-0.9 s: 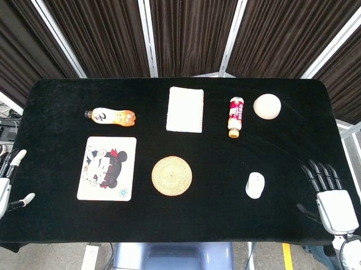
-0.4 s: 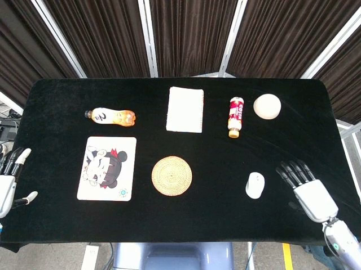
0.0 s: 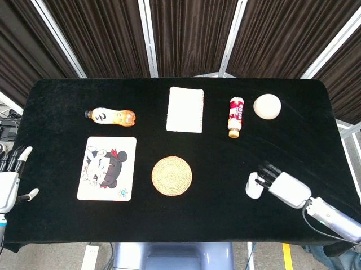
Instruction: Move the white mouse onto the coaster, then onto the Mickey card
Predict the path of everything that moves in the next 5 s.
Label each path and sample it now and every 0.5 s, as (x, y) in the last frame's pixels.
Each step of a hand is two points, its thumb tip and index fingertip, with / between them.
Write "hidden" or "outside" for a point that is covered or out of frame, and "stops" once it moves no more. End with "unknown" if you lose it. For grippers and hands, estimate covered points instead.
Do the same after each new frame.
white computer mouse: (255, 185) (255, 185) (255, 186) (249, 189) (215, 184) (182, 180) (171, 175) stops
left robot hand: (38, 190)/(31, 147) (38, 189)/(32, 147) (38, 189)/(31, 147) (37, 188)/(30, 147) (36, 189)/(29, 146) (33, 190)/(24, 147) (29, 191)/(19, 148) (43, 188)/(38, 146) (82, 188)/(100, 147) (149, 181)/(166, 155) (168, 184)/(186, 168)
right robot hand: (264, 190)/(256, 180) (258, 190)/(247, 183) (258, 191)/(247, 185) (252, 194)/(239, 188) (214, 191)/(202, 189) (179, 189)/(167, 189) (168, 188)/(153, 186) (203, 174)/(189, 161) (287, 178)/(281, 144) (323, 194)/(337, 153) (330, 196)/(347, 154)

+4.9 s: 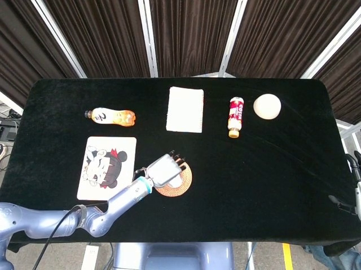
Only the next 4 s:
white computer mouse: (171, 175) (171, 175) (164, 176) (150, 176) (112, 173) (106, 179) stops
left robot hand: (168, 183)/(186, 167) (169, 184)/(187, 170) (164, 184)/(181, 174) (152, 183)/(168, 177) (118, 181)/(134, 178) (110, 191)/(124, 187) (108, 189)/(131, 178) (100, 175)/(116, 160) (77, 173)/(89, 144)
right robot hand: (329, 196)/(347, 155) (330, 194)/(347, 152) (328, 194)/(347, 154) (326, 195)/(343, 155) (319, 195)/(332, 154) (317, 195)/(329, 154) (317, 195)/(330, 154) (314, 195)/(327, 154) (313, 196)/(325, 155)

